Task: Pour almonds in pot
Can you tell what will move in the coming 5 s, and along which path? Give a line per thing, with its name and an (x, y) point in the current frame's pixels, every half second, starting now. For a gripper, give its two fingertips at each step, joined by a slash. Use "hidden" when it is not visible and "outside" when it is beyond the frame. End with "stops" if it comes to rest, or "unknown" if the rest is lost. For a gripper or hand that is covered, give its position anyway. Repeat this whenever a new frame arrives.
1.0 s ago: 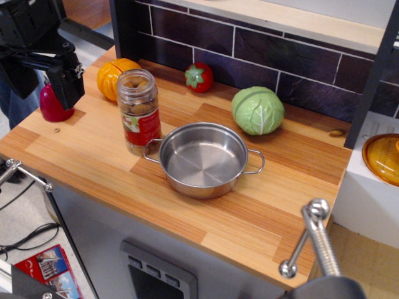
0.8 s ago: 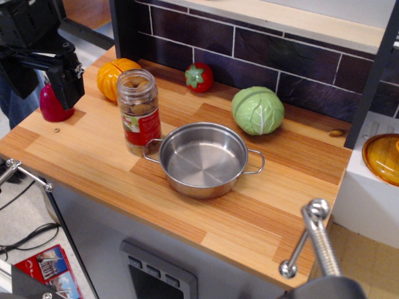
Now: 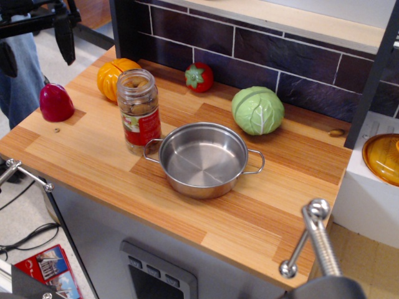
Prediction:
almond jar with red label: (140, 114) (140, 114) (140, 114) (140, 114) (141, 114) (144, 114) (147, 114) (150, 110) (156, 92) (166, 72) (169, 75)
black two-finger gripper: (12, 77)/(70, 64) (14, 73)/(64, 54) (43, 74)/(84, 50) (73, 93)/(110, 69) (98, 104)/(134, 80) (110, 113)/(147, 90) (121, 122)/(160, 99) (132, 126)/(171, 103) (138, 110)/(175, 84) (152, 92)/(180, 69) (155, 93)/(181, 70)

